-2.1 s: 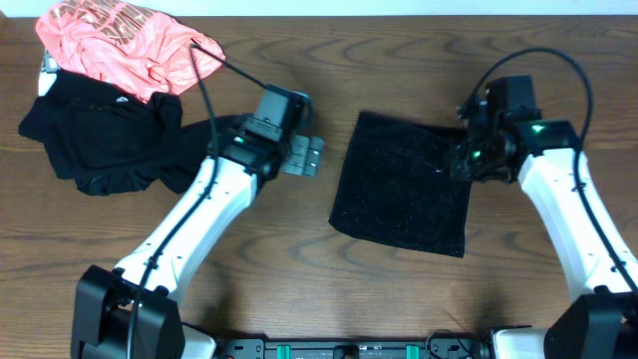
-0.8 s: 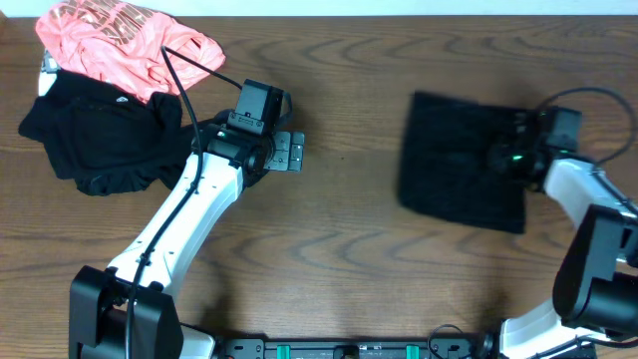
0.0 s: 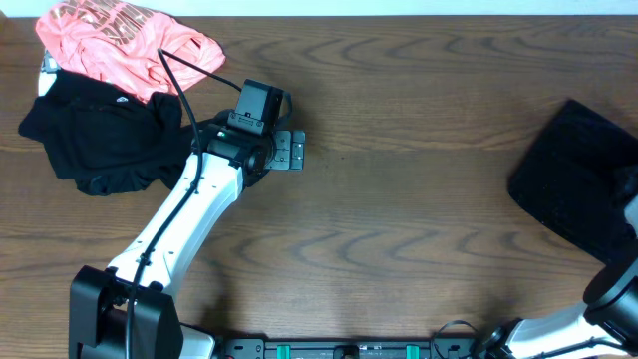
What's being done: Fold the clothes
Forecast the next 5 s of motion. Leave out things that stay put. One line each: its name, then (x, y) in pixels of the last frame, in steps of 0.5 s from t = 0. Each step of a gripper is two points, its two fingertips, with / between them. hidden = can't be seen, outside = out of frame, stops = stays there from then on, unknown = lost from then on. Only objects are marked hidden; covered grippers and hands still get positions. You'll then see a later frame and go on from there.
folded black garment: (587, 179) (587, 179) (587, 179) (587, 179) (587, 179) (592, 175) (597, 171) stops
robot's right gripper: outside outside (548, 154)/(548, 154) (525, 206)/(526, 206) (554, 238)/(554, 238) (605, 231)/(605, 231) outside (617, 174)/(626, 186) (515, 148)/(551, 174) (503, 168)/(515, 175) (511, 199)/(520, 206)

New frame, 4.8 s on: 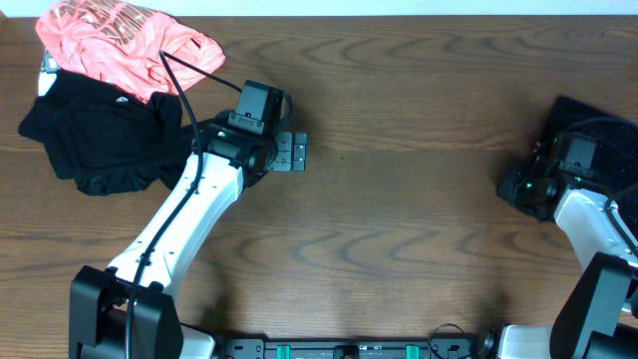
robot's right gripper: (502, 187)/(510, 193) (544, 211)/(554, 219) (571, 210)/(572, 211) (507, 184)/(510, 186) (530, 175)/(530, 175) (556, 208)/(556, 208) (575, 213)/(575, 213) (515, 170)/(526, 173) (520, 150)/(547, 161) (526, 174)/(547, 185) (534, 193)/(538, 195)

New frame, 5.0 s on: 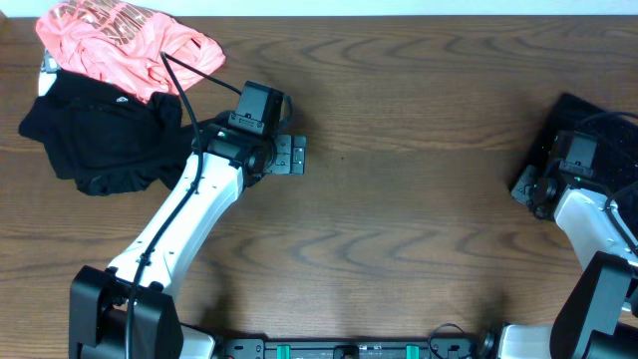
folded black garment: (591, 172) (592, 172) (608, 168) (609, 168) (609, 169) (609, 169) (609, 169) (609, 169) (600, 159) (590, 150) (584, 145)
robot's right gripper: (534, 193)/(538, 195) (537, 194)/(537, 194) (575, 220)/(575, 220) (582, 227)/(582, 227) (594, 200)/(598, 206) outside outside outside outside outside outside

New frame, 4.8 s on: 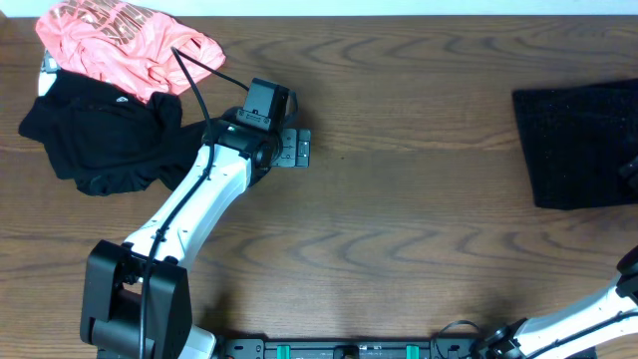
folded black garment: (584, 145) (584, 145) (584, 145) (585, 145) (591, 145) (602, 149) stops
robot's right gripper: outside outside (590, 77)/(632, 98) (565, 92)/(608, 101) (578, 104)/(620, 116) (602, 89)/outside (512, 118)/(548, 131) (515, 147)/(557, 161) (518, 138)/(563, 145) (565, 89)/(613, 100) (597, 129)/(636, 154)

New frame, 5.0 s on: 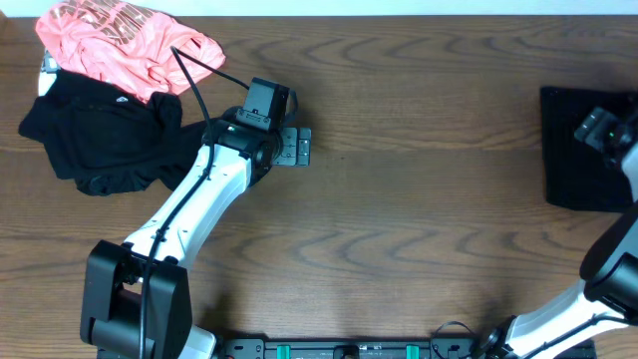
folded black garment: (604, 149) (605, 149) (607, 134) (609, 124) (592, 119) stops
robot's right gripper: (597, 129)/(636, 154) (605, 167)/(626, 194) (614, 140)/(635, 164) (609, 141)/(625, 162) (587, 134)/(601, 157) (575, 121)/(599, 159) (605, 59)/outside (588, 96)/outside (562, 137)/(621, 157) (561, 144)/(621, 165) (557, 161)/(622, 181)

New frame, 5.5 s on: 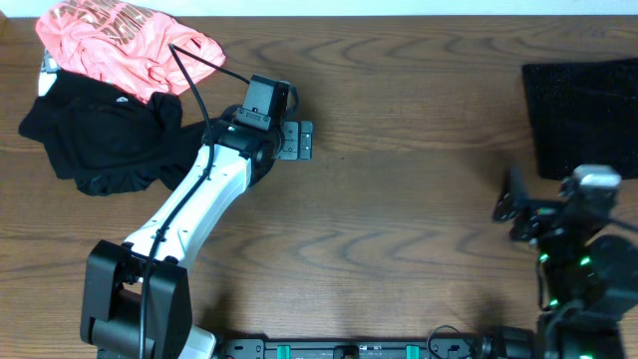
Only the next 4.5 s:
robot's left gripper: (256, 133)/(303, 137) (256, 134)/(303, 137) (256, 134)/(303, 137) (256, 134)/(303, 137) (256, 134)/(303, 137) (246, 135)/(294, 139) (169, 128)/(228, 121) (167, 166)/(220, 158) (175, 191)/(224, 186) (169, 206)/(216, 197)
robot's right gripper: (503, 169)/(566, 173) (464, 199)/(515, 198) stops

